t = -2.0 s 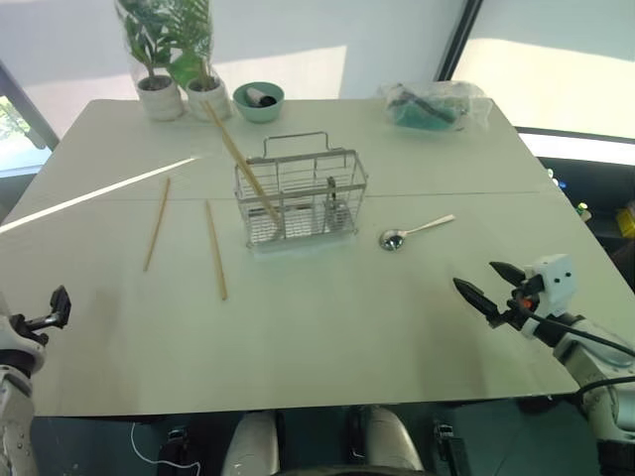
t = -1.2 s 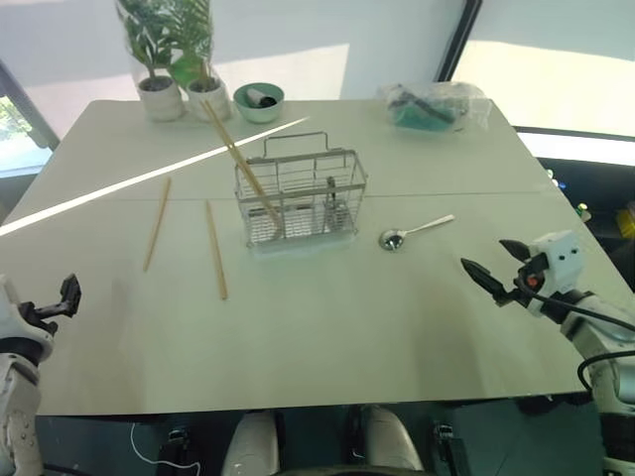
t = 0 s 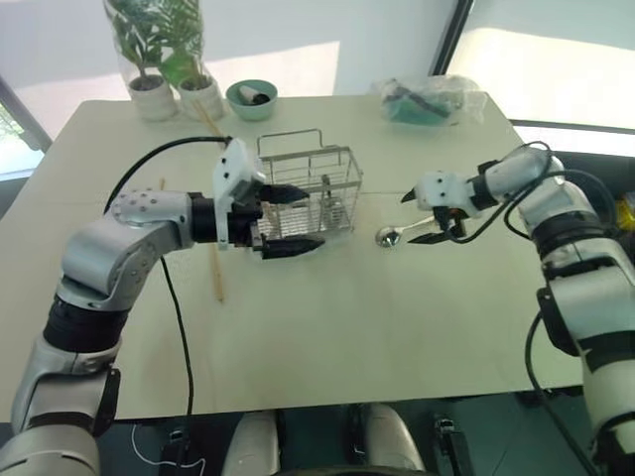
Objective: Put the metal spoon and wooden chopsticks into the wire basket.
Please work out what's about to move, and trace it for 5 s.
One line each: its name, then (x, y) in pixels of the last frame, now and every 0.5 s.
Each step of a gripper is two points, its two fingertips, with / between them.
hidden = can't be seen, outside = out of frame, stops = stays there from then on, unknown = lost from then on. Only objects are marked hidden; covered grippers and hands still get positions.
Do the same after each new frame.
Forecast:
metal spoon: (412, 231) (412, 231) (412, 231) (404, 225) (407, 213) (402, 168) (365, 132) (332, 123) (339, 149) (345, 176) (353, 176)
left gripper: (325, 241)/(311, 195) (330, 234)/(316, 192) (329, 242)/(316, 201) (328, 246)/(315, 206) (322, 238)/(308, 197) (303, 209)/(285, 170) (286, 190)/(264, 151) (272, 175)/(246, 135) (219, 141)/(183, 112) (166, 107)/(120, 88) (171, 181)/(121, 178)
right gripper: (407, 242)/(401, 202) (390, 238)/(388, 200) (394, 236)/(392, 209) (396, 230)/(395, 221) (398, 217)/(397, 212) (395, 167)/(394, 161) (361, 125)/(362, 118) (331, 110)/(335, 103) (362, 138)/(368, 113) (393, 167)/(401, 122) (385, 261)/(388, 217)

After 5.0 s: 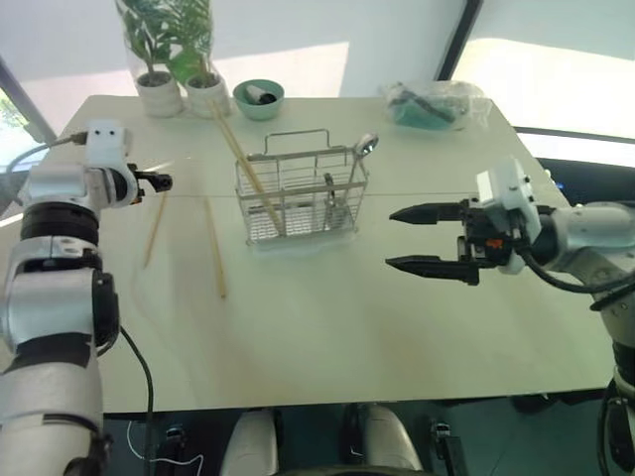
wooden chopstick: (157, 224) (157, 224) (159, 223) (164, 203) (182, 115) (200, 26) (246, 76) (278, 131) (288, 146) (292, 152) (292, 152)
left gripper: (171, 181)/(121, 178) (168, 197)/(123, 195) (165, 212)/(140, 211) (167, 200)/(158, 200) (185, 102)/(176, 100) (202, 3)/(193, 0) (248, 55)/(237, 51) (283, 120)/(267, 114) (232, 60)/(195, 57) (188, 59)/(142, 61) (210, 136)/(168, 138)
right gripper: (385, 261)/(388, 217) (398, 254)/(406, 208) (398, 250)/(407, 205) (398, 248)/(408, 203) (401, 247)/(411, 203) (404, 246)/(414, 203) (406, 235)/(419, 194) (409, 222)/(425, 181) (412, 211)/(430, 173) (411, 212)/(428, 175) (405, 224)/(420, 186)

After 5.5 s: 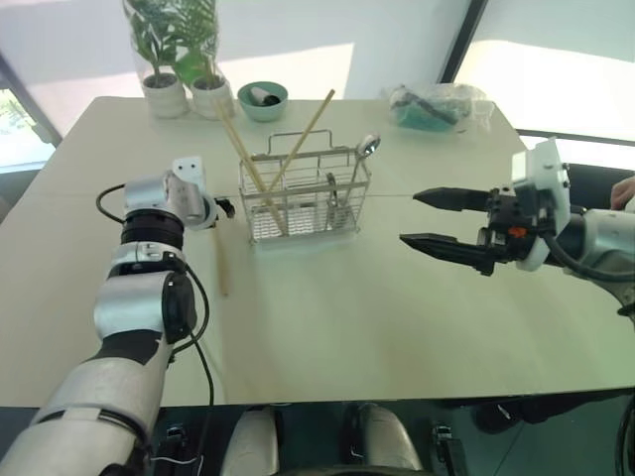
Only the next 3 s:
wooden chopstick: (216, 250) (216, 250) (168, 159) (205, 17) (240, 63) (249, 111) (258, 160)
left gripper: (232, 212)/(193, 215) (217, 223)/(208, 223) (160, 124)/(151, 123) outside outside outside (273, 24)/(225, 25)
right gripper: (399, 236)/(412, 196) (399, 244)/(411, 203) (401, 247)/(413, 206) (400, 249)/(412, 208) (402, 244)/(415, 206) (403, 239)/(417, 202) (404, 234)/(419, 197)

